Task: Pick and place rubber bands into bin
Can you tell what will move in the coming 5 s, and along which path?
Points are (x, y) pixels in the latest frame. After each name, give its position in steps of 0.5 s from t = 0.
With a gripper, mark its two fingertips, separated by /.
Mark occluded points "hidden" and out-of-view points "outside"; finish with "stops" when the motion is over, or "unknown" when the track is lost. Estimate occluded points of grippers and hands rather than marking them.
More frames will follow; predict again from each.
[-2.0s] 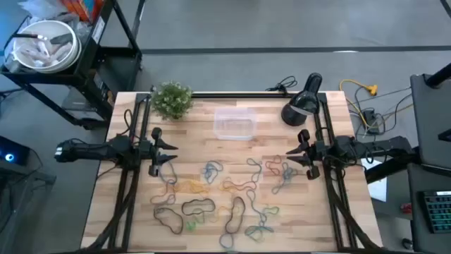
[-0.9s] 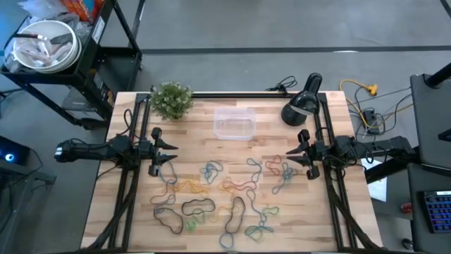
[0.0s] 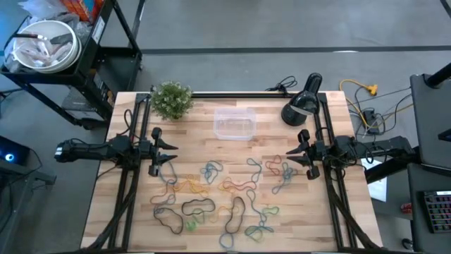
robot's left gripper: (180, 151)/(180, 157) (180, 151)/(180, 157) (170, 136)/(169, 141) (156, 115)/(155, 119) (170, 131)/(168, 136) (192, 169)/(189, 173) (176, 181)/(176, 187) (170, 183)/(171, 188) (172, 182)/(173, 187) stops
robot's right gripper: (286, 157)/(286, 154) (293, 149)/(292, 147) (293, 135)/(292, 134) (309, 134)/(308, 131) (285, 143)/(284, 140) (283, 163)/(282, 160) (285, 171)/(284, 167) stops

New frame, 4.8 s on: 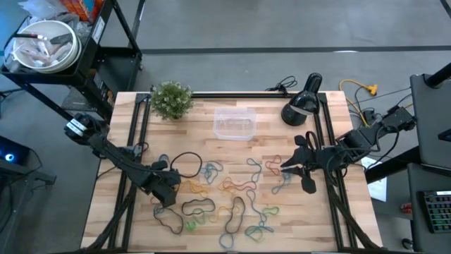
blue rubber band: (167, 169) (182, 174) (197, 180) (211, 163) (225, 140) (238, 118) hidden hidden hidden (242, 127) (242, 127)
robot's left gripper: (173, 183)/(174, 187) (176, 187)/(176, 187) (194, 179)/(194, 179) (224, 146)/(224, 146) (245, 128)/(245, 128) (244, 114)/(244, 114) (235, 113)/(235, 113) (233, 114)/(235, 118) (226, 128)/(227, 133) (216, 140)/(216, 147) (211, 148)/(211, 155)
robot's right gripper: (281, 171)/(281, 167) (281, 171)/(281, 168) (281, 171)/(281, 168) (281, 170)/(281, 167) (279, 164)/(279, 161) (278, 161)/(278, 158) (278, 160)/(278, 157) (277, 160)/(277, 157) (277, 174)/(277, 171) (277, 171)/(278, 169) (274, 169)/(273, 165)

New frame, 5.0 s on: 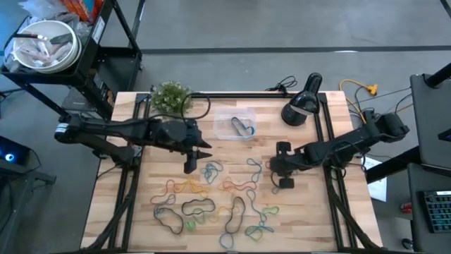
red rubber band: (273, 165) hidden hidden hidden (271, 162) (257, 146) (239, 134) (233, 127) stops
robot's left gripper: (211, 148)/(211, 155) (212, 154)/(212, 160) (212, 154)/(212, 160) (211, 154)/(212, 161) (211, 154)/(212, 161) (212, 154)/(213, 161) (212, 154)/(213, 161) (210, 162)/(210, 168) (208, 167)/(209, 173) (208, 167)/(209, 173) (203, 165)/(204, 171)
robot's right gripper: (274, 169)/(273, 165) (273, 166)/(272, 159) (273, 167)/(272, 162) (272, 166)/(272, 164) (271, 164)/(271, 164) (256, 149)/(256, 149) (242, 123)/(242, 123) (235, 118)/(235, 118) (237, 115)/(237, 115) (235, 119)/(236, 117) (240, 136)/(240, 133)

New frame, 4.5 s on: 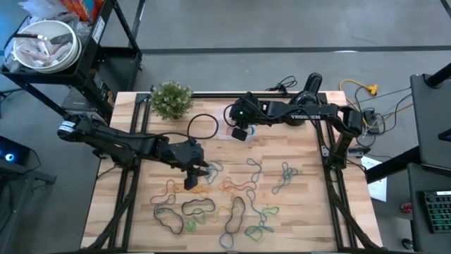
robot's left gripper: (208, 167)/(209, 173) (203, 165)/(204, 171) (208, 161)/(210, 166) (208, 159)/(210, 163) (207, 158)/(210, 163) (208, 158)/(211, 162) (210, 157)/(212, 162) (211, 160)/(214, 165) (212, 159)/(215, 164) (213, 162)/(213, 162) (214, 159)/(214, 159)
robot's right gripper: (235, 119)/(236, 117) (240, 136)/(240, 133) (265, 162)/(265, 160) (278, 171)/(278, 168) (277, 171)/(277, 168) (276, 170)/(276, 168) stops

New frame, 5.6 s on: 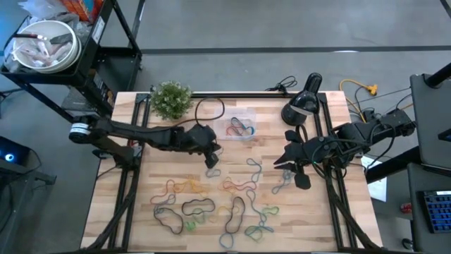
grey-blue rubber band: (218, 153) (232, 142) (234, 125) stops
robot's left gripper: (220, 146)/(220, 146) (228, 128)/(228, 128) (228, 114)/(228, 114) (231, 111)/(231, 111) (232, 114)/(232, 114) (231, 113)/(232, 115) (235, 126)/(236, 130) (223, 144)/(223, 148) (218, 153)/(218, 157) (217, 160)/(217, 164) (215, 168)/(215, 172)
robot's right gripper: (275, 167)/(274, 165) (274, 167)/(273, 164) (272, 166)/(272, 163) (271, 165)/(270, 162) (271, 165)/(270, 162) (271, 165)/(270, 162) (273, 170)/(272, 168) (289, 176)/(288, 174) (271, 174)/(270, 172) (260, 176)/(259, 174) (260, 176)/(257, 171)

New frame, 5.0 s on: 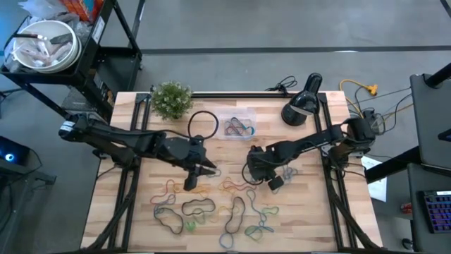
blue rubber band: (254, 171) (254, 171) (254, 171) (254, 171) hidden hidden (235, 145) (236, 128) (237, 123) (239, 125) (239, 127)
robot's right gripper: (260, 176)/(257, 171) (262, 175)/(259, 170) (264, 174)/(263, 172) (265, 173)/(265, 173) (258, 170)/(258, 170) (244, 159)/(244, 159) (240, 141)/(240, 141) (244, 120)/(244, 120) (240, 112)/(240, 112) (239, 118)/(239, 118) (239, 120)/(239, 118)

